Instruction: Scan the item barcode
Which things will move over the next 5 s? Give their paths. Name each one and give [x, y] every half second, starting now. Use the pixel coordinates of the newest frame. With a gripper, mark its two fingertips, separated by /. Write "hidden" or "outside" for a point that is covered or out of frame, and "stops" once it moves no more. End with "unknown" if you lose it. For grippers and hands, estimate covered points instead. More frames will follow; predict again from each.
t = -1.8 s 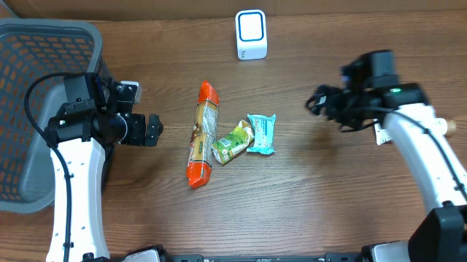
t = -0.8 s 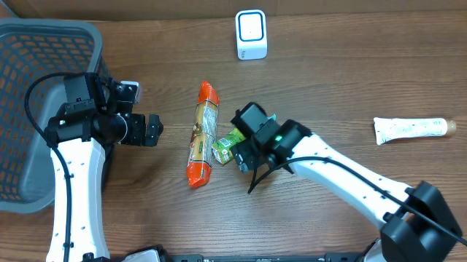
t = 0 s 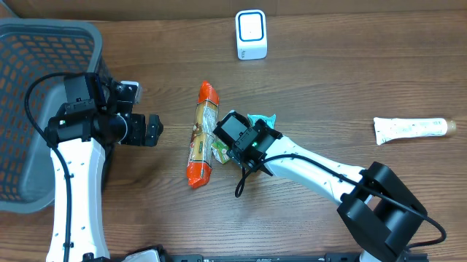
teal wipes packet: [261, 134] [261, 134] [263, 130] hidden [270, 128] [274, 136] [283, 133] [283, 133] [283, 133] [286, 134] [297, 130]
robot's right gripper: [242, 152]/[261, 132] [249, 152]/[265, 132] [267, 140]/[275, 132] [272, 145]/[273, 144] [273, 141]/[275, 141] [274, 148]/[282, 148] [299, 136]/[309, 136] [289, 133]/[289, 133] [279, 143]/[279, 143] [277, 142]/[279, 141] [279, 142]/[294, 141]

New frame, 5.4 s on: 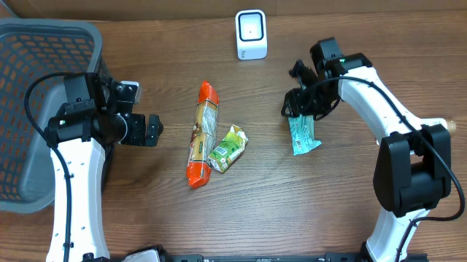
teal wipes packet: [303, 134] [303, 134] [307, 135] [311, 135] [314, 136] [311, 136] [301, 129] [298, 102] [292, 90] [304, 26] hidden
robot's right gripper: [283, 115]/[298, 112] [272, 119]/[282, 114] [291, 119]/[303, 113] [319, 121]/[337, 121] [319, 127]/[339, 132] [310, 133]/[322, 138] [310, 134]/[310, 134] [311, 96]/[312, 96] [303, 97]/[303, 97] [338, 15]/[339, 15] outside

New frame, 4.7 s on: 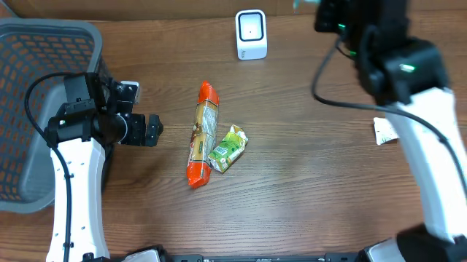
teal wipes packet: [309, 1] hidden [260, 11] [255, 23] [255, 27] [254, 27] [252, 23] [280, 53] [350, 78] [393, 86] [399, 94]
robot's right gripper: outside outside [260, 6]/[260, 6] [255, 11]/[255, 11] [255, 21]/[255, 21] [253, 10]/[253, 9] [250, 10]/[250, 10] [284, 62]/[285, 62] [376, 71]/[376, 71] [404, 86]/[404, 86] [405, 86]/[426, 96]

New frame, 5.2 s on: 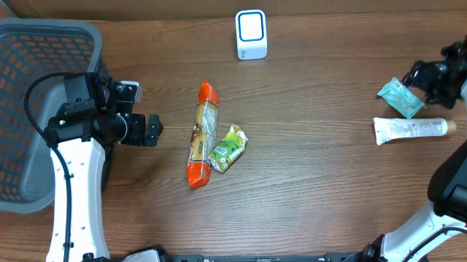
green snack pouch: [228, 148] [228, 148] [228, 148] [228, 148] [228, 148] [228, 151] [228, 151] [227, 152] [234, 150] [261, 136] [266, 132]
robot's right gripper: [403, 78]/[432, 92] [346, 55]/[369, 73] [259, 119]/[284, 122] [227, 154]/[251, 156] [229, 151]/[254, 155] [234, 166]/[258, 167] [239, 155]/[264, 153] [232, 124]/[252, 113] [240, 137]/[240, 136] [282, 123]/[284, 123] [274, 160]/[297, 151]

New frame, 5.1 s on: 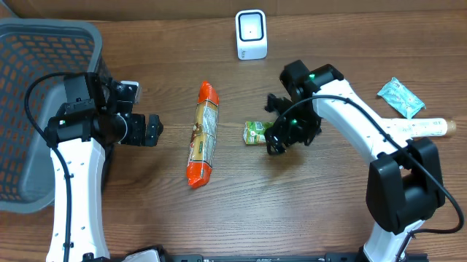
green snack pouch: [266, 132] [266, 133] [264, 135] [260, 137] [262, 133] [265, 138] [263, 141] [267, 140] [263, 139] [265, 136] hidden
robot's right gripper: [271, 155]/[294, 140] [269, 138]/[282, 109] [272, 142]/[277, 123] [255, 143]/[261, 136] [259, 130]/[270, 127] [262, 143]/[272, 139] [244, 151]/[273, 135] [263, 143]/[290, 137] [260, 156]/[274, 156] [264, 153]/[270, 153] [278, 141]/[285, 139]

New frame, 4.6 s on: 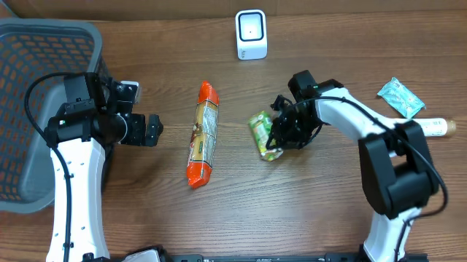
green snack pouch: [266, 135] hidden [277, 135] [277, 135] [277, 135] [274, 137] [270, 140] [261, 145] [249, 152] stops
robot's right gripper: [267, 151]/[273, 150] [273, 142]/[281, 139] [249, 156]/[270, 146] [283, 138]/[307, 133] [281, 144]/[302, 145] [280, 141]/[282, 142] [284, 136]/[284, 136] [254, 161]/[254, 161] [252, 165]/[257, 160] [236, 194]/[249, 176] [247, 155]/[272, 146]

